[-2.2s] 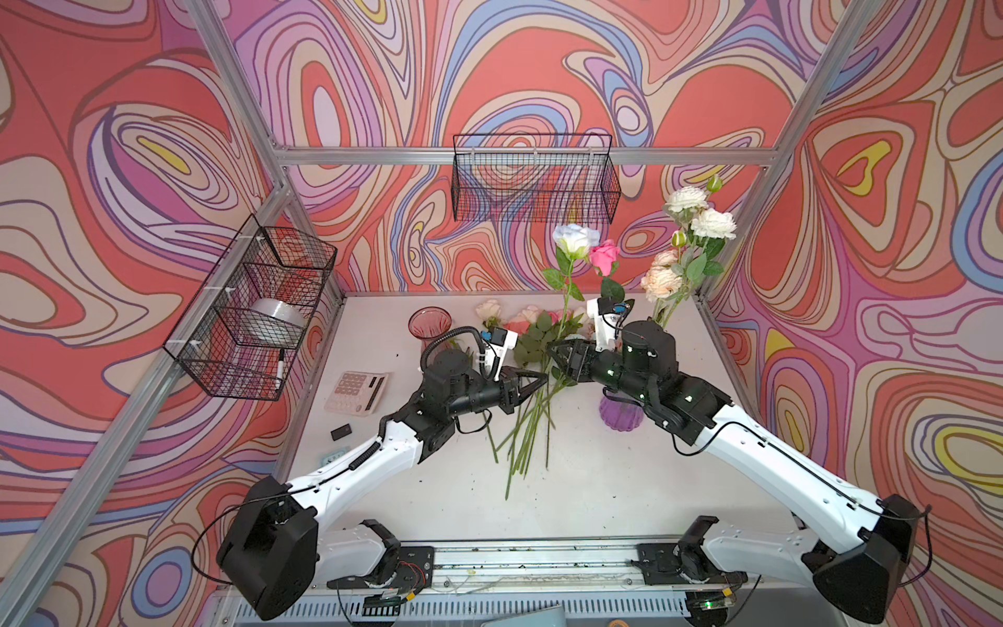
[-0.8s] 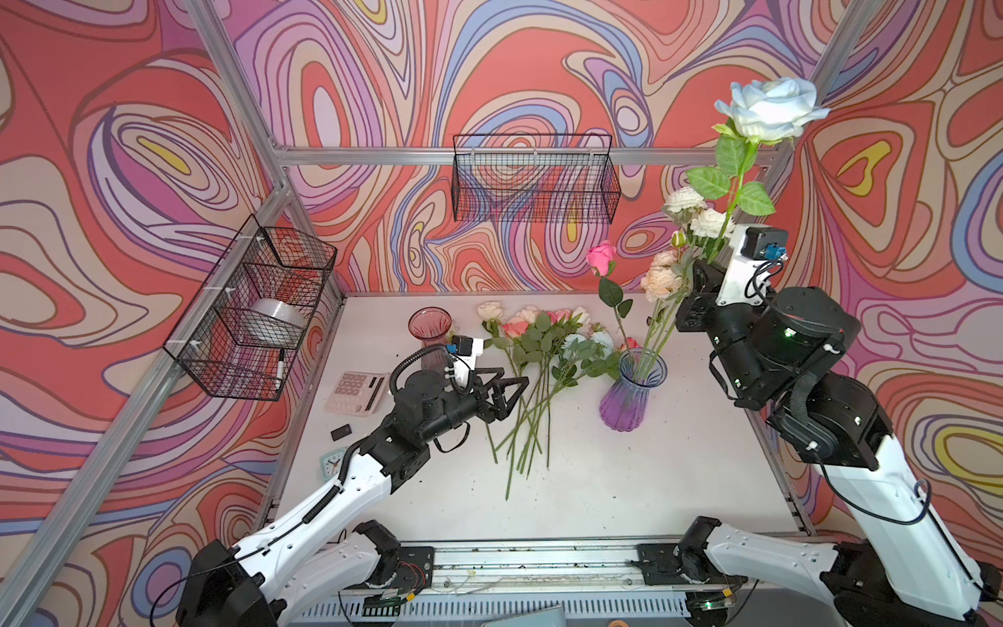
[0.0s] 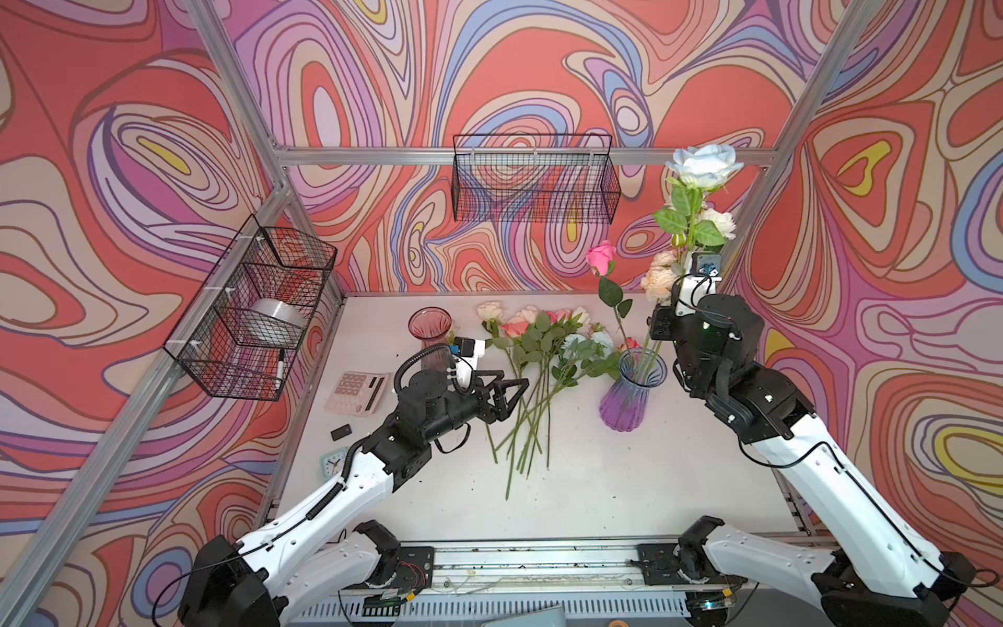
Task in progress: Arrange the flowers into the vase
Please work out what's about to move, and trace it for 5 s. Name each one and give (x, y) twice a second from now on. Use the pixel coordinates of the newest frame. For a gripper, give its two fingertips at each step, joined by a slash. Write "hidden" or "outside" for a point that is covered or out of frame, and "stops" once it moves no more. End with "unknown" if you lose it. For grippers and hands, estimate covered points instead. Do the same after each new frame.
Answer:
pale blue-white rose: (685, 238) (630, 296) (622, 304) stops
pale blue-white rose: (473, 384) (473, 384) (473, 384) (473, 384) (473, 384) (473, 384) (478, 364) (491, 336) (598, 277) (682, 242) (693, 264)
robot's left gripper: (504, 374)/(527, 383) (506, 380)/(527, 381) (517, 387)/(528, 386) (517, 388)/(518, 388) (501, 382)/(514, 382) (467, 392)/(480, 391) (481, 388)/(483, 388) (495, 359)/(496, 359) (585, 340)/(586, 341) (681, 299)/(682, 300) (690, 316)/(691, 317)
robot's right gripper: (675, 287)/(675, 287) (660, 314)/(678, 315) (664, 333)/(681, 334) (675, 341)/(691, 341) (669, 345)/(685, 346) (662, 349)/(678, 349) (669, 351)/(685, 351) (674, 350)/(689, 351) (698, 356)/(713, 360) (760, 355)/(774, 363) (758, 357)/(771, 365)

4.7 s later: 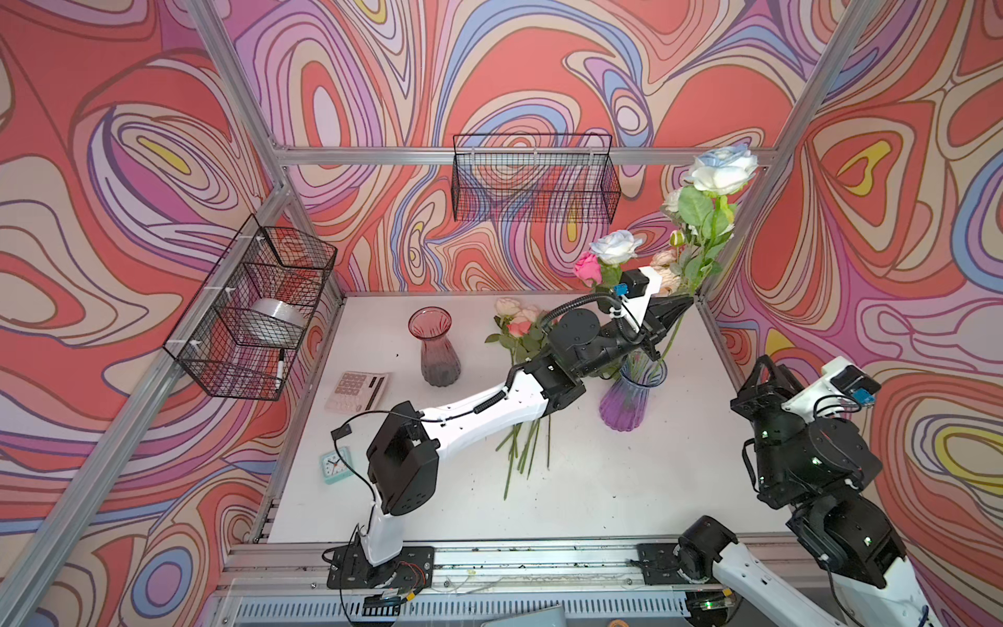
pale blue-white rose: (696, 243) (691, 275) (673, 317) (668, 329) stops
hot pink rose: (542, 381) (542, 381) (542, 381) (542, 381) (542, 381) (542, 381) (542, 381) (540, 380) (536, 357) (533, 326) (595, 291)
robot's left gripper: (691, 299)/(692, 300) (687, 317)/(689, 318) (646, 340)/(672, 362) (611, 334)/(635, 356) (511, 375)/(522, 375) (533, 374)/(543, 375) (542, 384)/(550, 385) (544, 388)/(546, 388) (550, 369)/(551, 369) (539, 354)/(540, 354) (523, 339)/(525, 340)
robot's right gripper: (762, 357)/(776, 365) (756, 357)/(769, 364) (737, 351)/(752, 359) (739, 351)/(755, 358) (688, 374)/(701, 377) (681, 377)/(694, 380) (676, 375)/(689, 378) (678, 375)/(692, 378) (682, 374)/(695, 376) (685, 373)/(699, 376) (689, 370)/(702, 372)

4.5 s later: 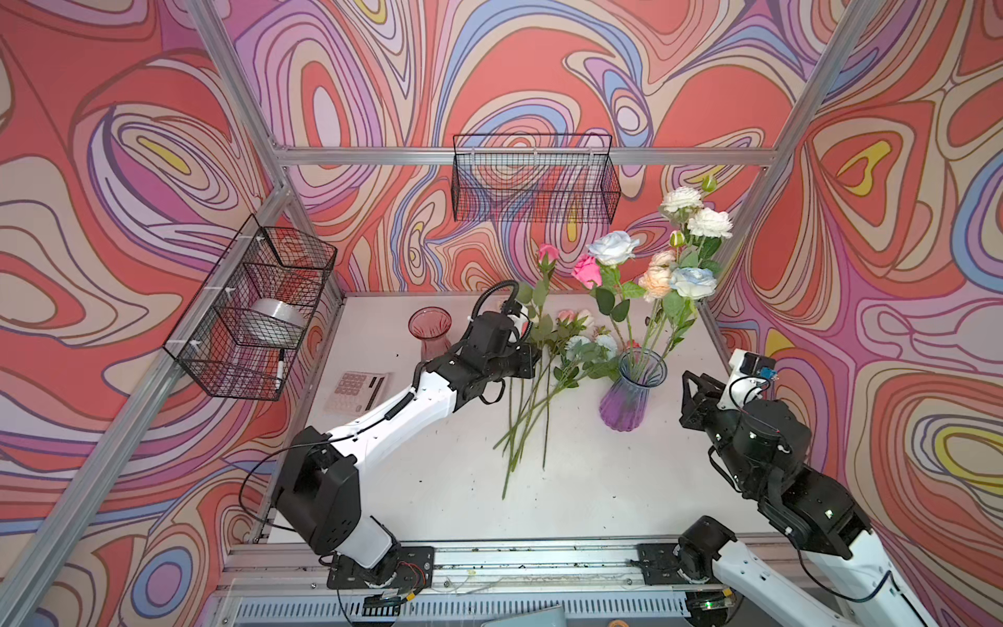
hot pink rose: (533, 326) (595, 291) (657, 256) (697, 245) (698, 265) (692, 268) (690, 266) (671, 292) stops
robot's left gripper: (539, 354)/(540, 354) (523, 339)/(525, 340) (629, 317)/(630, 319) (683, 308)/(684, 309) (644, 331)/(672, 359) (611, 320)/(644, 350) (563, 352)/(588, 371) (506, 389)/(534, 404) (501, 394)/(531, 410) (490, 398)/(521, 413) (487, 403)/(518, 417)
robot's right gripper: (685, 373)/(699, 376) (689, 370)/(702, 372) (714, 366)/(726, 371) (729, 363)/(741, 369) (723, 360)/(740, 367) (712, 358)/(731, 365) (680, 322)/(689, 324) (658, 318)/(667, 320) (662, 323)/(674, 327) (674, 377)/(694, 385) (658, 379)/(671, 388)

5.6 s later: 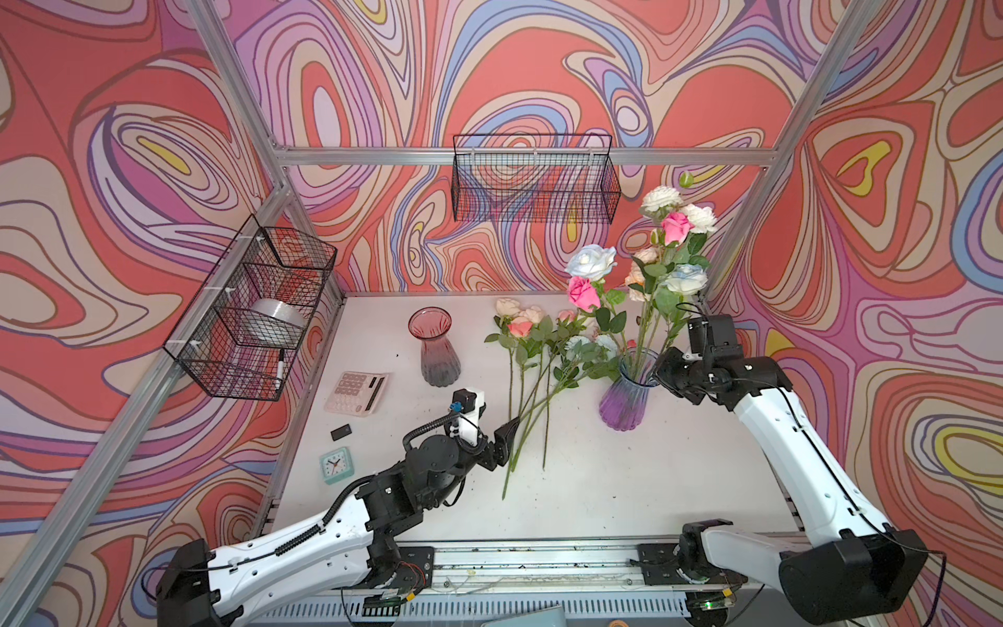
pale blue-white rose: (607, 315) (655, 290) (664, 262) (661, 248) stops
pale blue-white rose: (663, 326) (724, 312) (733, 282) (727, 266) stops
hot pink rose: (660, 290) (712, 282) (732, 263) (724, 249) stops
purple glass vase: (628, 392) (666, 370) (675, 339) (672, 323) stops
red-grey glass vase: (436, 346) (436, 346) (436, 346) (436, 346) (436, 346) (436, 346) (437, 346) (438, 344) (442, 351) (458, 383) (473, 397)
robot's left gripper: (487, 405)/(518, 419) (485, 405)/(517, 419) (487, 401)/(519, 415) (493, 391)/(529, 406) (452, 344)/(490, 344) (397, 327)/(429, 318) (406, 333)/(422, 328) (426, 329)/(428, 328) (426, 340)/(429, 339) (442, 370)/(445, 369) (457, 385)/(461, 384)
robot's right gripper: (659, 375)/(661, 376) (698, 353)/(699, 355) (706, 321)/(707, 322) (699, 302)/(703, 305) (704, 299)/(716, 311) (708, 317)/(721, 329) (682, 330)/(699, 340) (679, 338)/(696, 347) (674, 337)/(688, 345) (603, 358)/(616, 361) (544, 382)/(556, 386)

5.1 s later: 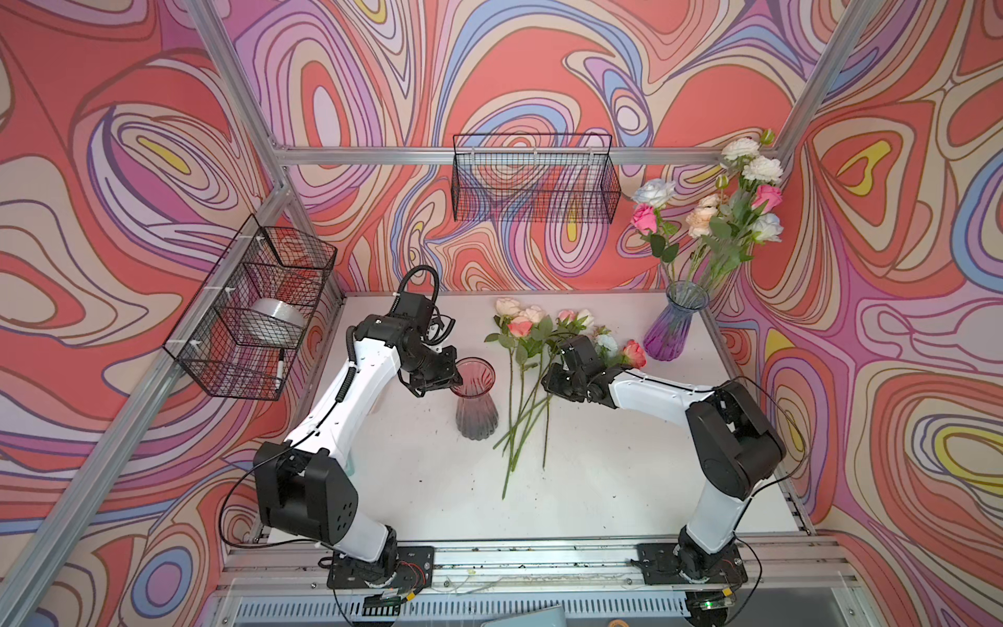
white rosebud: (550, 370) (550, 370) (550, 370) (547, 340) (542, 291) (537, 242) (497, 222) (468, 285) (454, 316) stops
robot's left gripper: (456, 384)/(462, 383) (445, 371)/(469, 365) (373, 360)/(411, 352) (356, 358)/(392, 342) (362, 359)/(398, 344) (390, 354)/(425, 346) (429, 348)/(458, 352) (428, 347)/(457, 352) (428, 347)/(457, 351) (431, 348)/(457, 351) (464, 354)/(482, 359)
robot's right gripper: (542, 381)/(553, 385) (534, 369)/(541, 372) (541, 370)/(547, 373) (544, 369)/(544, 369) (547, 344)/(547, 344) (525, 298)/(525, 298) (489, 252)/(489, 252) (466, 322)/(466, 322) (461, 353)/(468, 349) (512, 339)/(521, 338) (548, 366)/(551, 366)

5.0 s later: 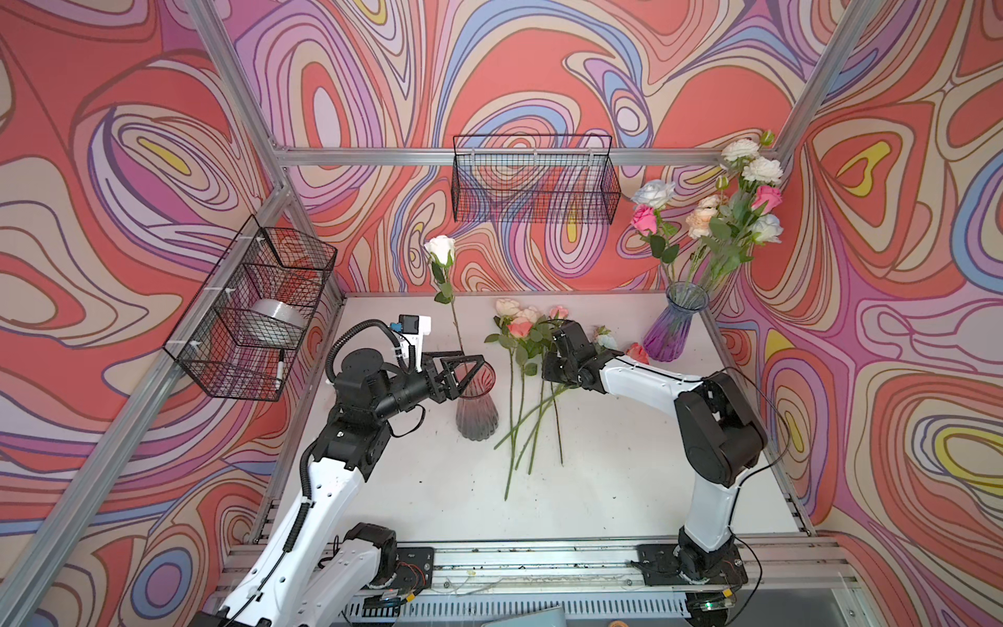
light pink rose: (555, 373) (555, 373) (558, 373) (550, 344) (534, 294) (519, 245) (506, 225) (485, 292) (488, 317) stops
robot's left gripper: (464, 354)/(482, 359) (464, 354)/(482, 360) (463, 355)/(482, 361) (450, 351)/(474, 359) (396, 353)/(431, 346) (372, 363)/(409, 348) (384, 356)/(419, 345) (387, 354)/(422, 345) (392, 355)/(427, 346) (428, 347)/(454, 350) (473, 361)/(490, 369)
robot's right gripper: (547, 367)/(550, 367) (547, 368)/(550, 369) (549, 368)/(549, 368) (559, 335)/(559, 335) (527, 345)/(527, 345) (499, 286)/(499, 286) (480, 251)/(480, 251) (467, 322)/(472, 321) (477, 339)/(487, 336) (568, 331)/(577, 333) (539, 361)/(547, 363)

